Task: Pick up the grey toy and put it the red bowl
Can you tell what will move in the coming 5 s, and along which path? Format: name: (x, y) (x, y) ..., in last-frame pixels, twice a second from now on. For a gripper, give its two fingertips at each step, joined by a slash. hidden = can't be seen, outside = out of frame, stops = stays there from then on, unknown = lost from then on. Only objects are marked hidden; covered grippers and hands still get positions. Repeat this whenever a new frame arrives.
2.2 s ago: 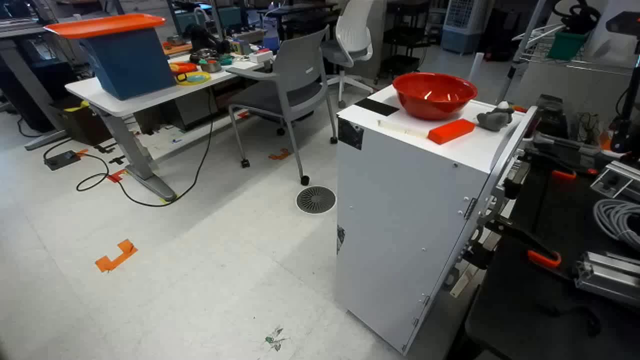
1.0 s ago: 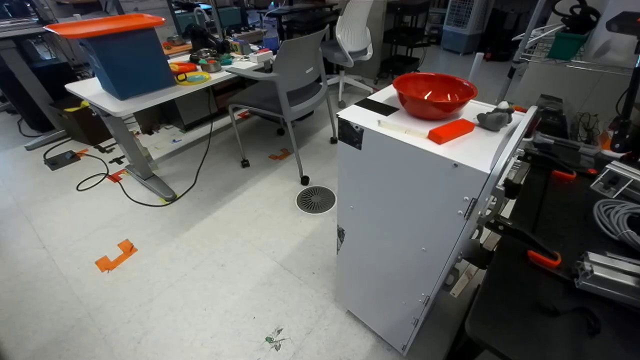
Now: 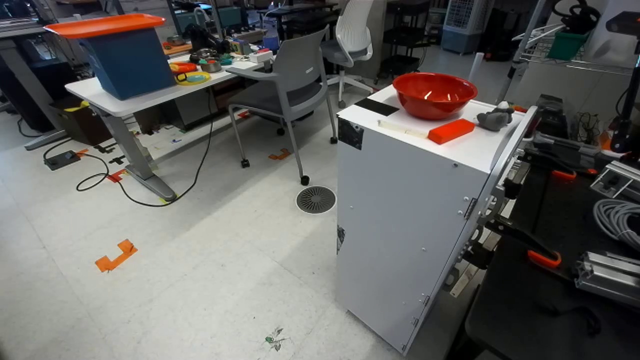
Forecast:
gripper: outside outside outside outside outside outside outside/(542, 6) (526, 33)/(509, 39) (520, 58)/(503, 65) (516, 61)/(502, 66) (527, 71)/(511, 77)

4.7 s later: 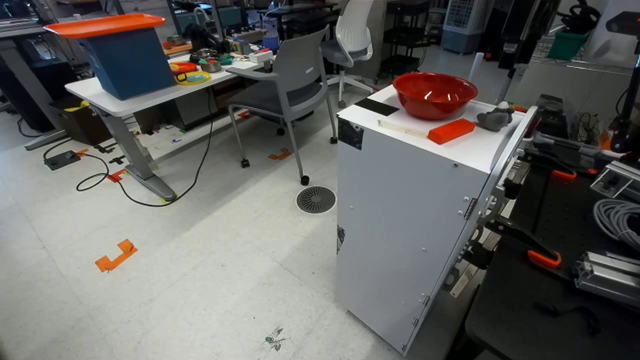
gripper: (521, 64)/(505, 69) (527, 79)/(511, 86) (518, 88)/(501, 95) (504, 93)/(489, 96) (509, 101)/(493, 104) (512, 102)/(497, 106) (520, 101)/(504, 109) (528, 101)/(510, 113) (527, 105)/(510, 116) (520, 112)/(515, 115) (519, 112)/(517, 113)

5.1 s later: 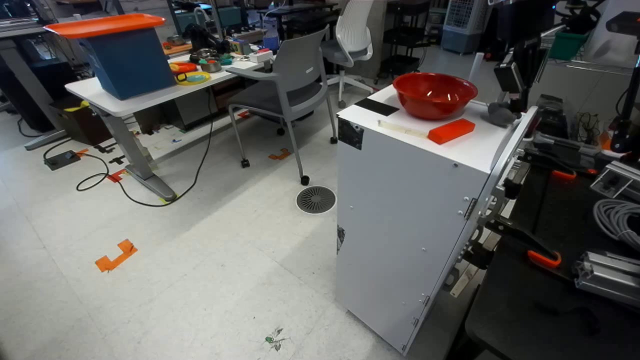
grey plush toy: (504, 113) (502, 90) (507, 67) (495, 58) (481, 51) (466, 47) (450, 76) (424, 95) stops
gripper: (519, 111)/(517, 112) (518, 88)/(516, 89) (525, 63)/(522, 64) (530, 55)/(527, 57) (503, 44)/(501, 46) (481, 48)/(479, 49) (479, 54)/(470, 57) (487, 49)/(464, 57) (506, 37)/(479, 48) (534, 21)/(506, 32) (537, 22)/(508, 34)

